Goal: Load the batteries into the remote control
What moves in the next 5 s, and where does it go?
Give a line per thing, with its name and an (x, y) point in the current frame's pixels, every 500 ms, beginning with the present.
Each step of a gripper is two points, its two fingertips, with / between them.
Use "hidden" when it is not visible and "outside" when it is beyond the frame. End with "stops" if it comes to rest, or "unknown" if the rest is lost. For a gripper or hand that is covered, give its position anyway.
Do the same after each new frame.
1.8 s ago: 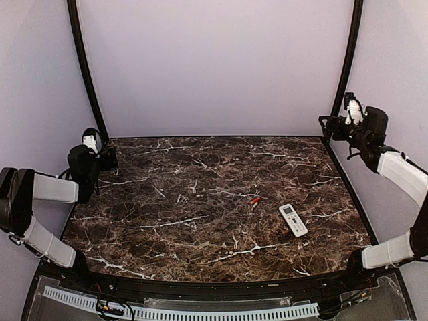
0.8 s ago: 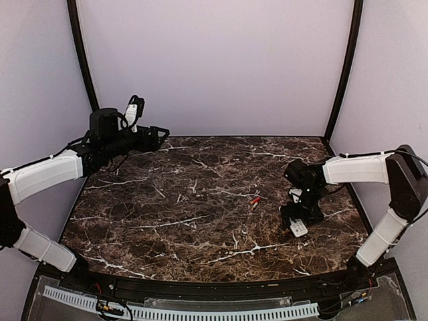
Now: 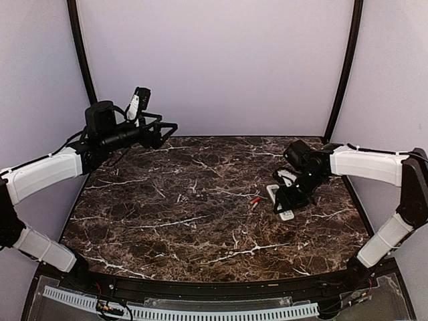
white remote control: (280, 203) (257, 169) (249, 179) (246, 182) (245, 185) (249, 174) (249, 146) (238, 124) (236, 117) (237, 116) (240, 120)
gray battery cover: hidden hidden hidden hidden hidden hidden (261, 144) (245, 117) (242, 109) (243, 107) (246, 111)
robot's left gripper: (162, 118)/(177, 127) (190, 108)/(191, 143) (232, 152)/(221, 180) (242, 163)/(232, 183) (240, 173)/(237, 180) (243, 172)/(240, 180) (247, 158)/(249, 165) (239, 140)/(241, 143) (240, 136)/(241, 140) (241, 136)/(242, 140) (244, 141)/(245, 145)
robot's right gripper: (275, 211)/(286, 209) (253, 177)/(260, 173) (249, 193)/(255, 187) (247, 196)/(252, 189) (249, 198)/(254, 190) (243, 187)/(256, 169) (271, 130)/(277, 106) (260, 124)/(262, 114) (244, 120)/(243, 117) (241, 116)/(240, 114) (242, 115)/(240, 111)

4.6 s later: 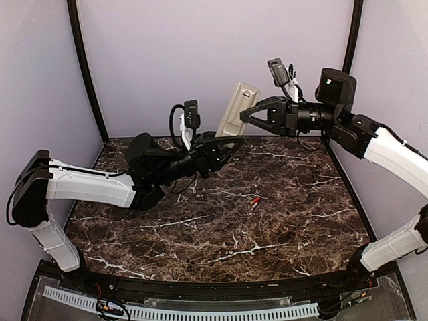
white remote control: (237, 116) (240, 120) (245, 122) (255, 126) (256, 126) (256, 126) (256, 126) (254, 125) (249, 123) (246, 121) (246, 122)
gray battery cover: (243, 106) (247, 112) (251, 114) (259, 118) (259, 118) (260, 118) (260, 118) (259, 118) (255, 115) stops
robot's left gripper: (242, 136)/(242, 140) (244, 141)/(245, 145) (247, 140)/(248, 146) (255, 148)/(257, 157) (261, 139)/(261, 143) (262, 149)/(262, 154) (262, 147)/(263, 154) (263, 145)/(264, 148) (256, 139)/(259, 141) (252, 137)/(256, 140) (252, 137)/(256, 140)
robot's right gripper: (241, 115)/(240, 114) (241, 114)/(240, 111) (243, 112)/(242, 110) (253, 119)/(252, 116) (252, 122)/(251, 120) (253, 118)/(252, 115) (253, 118)/(252, 115) (254, 121)/(252, 112) (275, 121)/(280, 88) (251, 134)/(254, 101) (250, 132)/(253, 101)

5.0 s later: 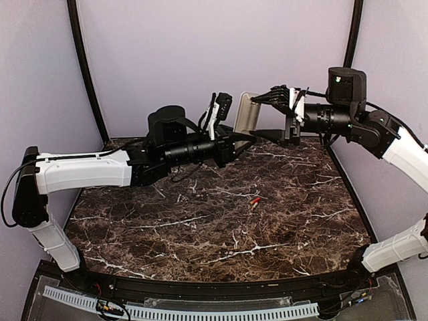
robot's left gripper: (252, 137)/(256, 140) (251, 135)/(255, 139) (249, 141)/(253, 144) (250, 142)/(254, 144) (250, 143)/(254, 145) (250, 142)/(254, 144) (248, 142)/(252, 144) (248, 143)/(253, 145) (252, 146)/(255, 148) stops
robot's right gripper: (250, 132)/(253, 101) (252, 141)/(253, 116) (253, 127)/(257, 94) (250, 131)/(253, 100) (250, 131)/(253, 102) (249, 133)/(253, 104) (249, 132)/(251, 106) (251, 126)/(253, 109) (252, 119)/(253, 110) (252, 114)/(252, 110) (252, 110)/(252, 110)

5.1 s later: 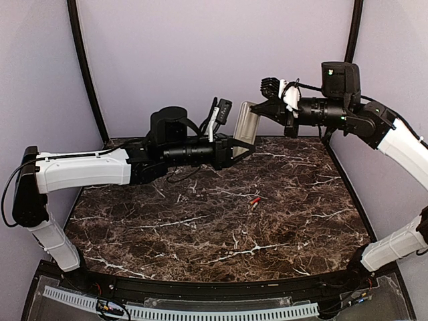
white remote control: (245, 130) (245, 129) (244, 126) (244, 124) (244, 125) (243, 130) (230, 150) (216, 169) (206, 187) (207, 179) (229, 171)
gray battery cover: (251, 122) (250, 121) (249, 118) (250, 117) (250, 118) (252, 122) hidden hidden (221, 226) (220, 230) (220, 231)
robot's left gripper: (251, 148)/(254, 149) (251, 148)/(254, 149) (249, 141)/(253, 142) (250, 141)/(253, 142) (250, 141)/(253, 143) (248, 144)/(252, 146) (241, 154)/(246, 156) (208, 184)/(213, 186) (198, 203)/(202, 206) (203, 195)/(207, 197) (229, 183)/(232, 187)
robot's right gripper: (252, 110)/(252, 110) (253, 111)/(253, 111) (252, 122)/(255, 105) (249, 127)/(251, 103) (248, 129)/(251, 104) (250, 129)/(251, 111) (248, 140)/(250, 126) (230, 179)/(232, 170) (229, 199)/(230, 190) (231, 187)/(234, 177) (249, 152)/(254, 130)

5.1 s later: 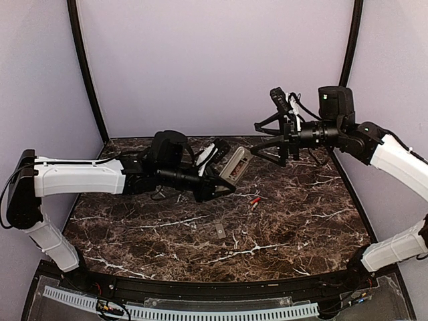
white remote control: (233, 171) (238, 175) (243, 179) (242, 179) (244, 182) (256, 202) (269, 229) (271, 235) stops
robot's left gripper: (232, 186)/(234, 190) (241, 194)/(242, 199) (243, 196)/(244, 201) (243, 196)/(244, 201) (238, 189)/(243, 203) (230, 178)/(241, 200) (228, 178)/(239, 200) (227, 181)/(238, 203) (227, 183)/(237, 206) (204, 164)/(219, 179) (194, 154)/(211, 164)
robot's right gripper: (251, 151)/(255, 129) (257, 165)/(255, 155) (253, 177)/(251, 169) (247, 180)/(247, 176) (249, 178)/(249, 175) (260, 201)/(263, 202) (271, 225)/(274, 228) (272, 228)/(283, 238) (279, 228)/(295, 238) (263, 199)/(272, 183) (265, 238)/(263, 215)

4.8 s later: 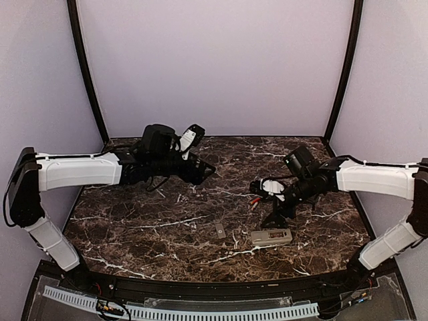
white remote control: (272, 237) (269, 236) (267, 235) (251, 232) stops
robot's left gripper: (197, 159)/(214, 169) (190, 143)/(206, 151) (182, 122)/(199, 127) (170, 117)/(188, 121) (167, 117)/(186, 121) (164, 116)/(182, 119) (160, 115)/(177, 118) stops
robot's right gripper: (262, 226)/(263, 201) (268, 246)/(264, 224) (268, 241)/(266, 229) (245, 238)/(244, 226) (246, 240)/(246, 217) (236, 183)/(249, 172) (252, 189)/(265, 191) (250, 203)/(262, 204) (252, 206)/(260, 206) (259, 209)/(264, 209) (264, 211)/(268, 211)

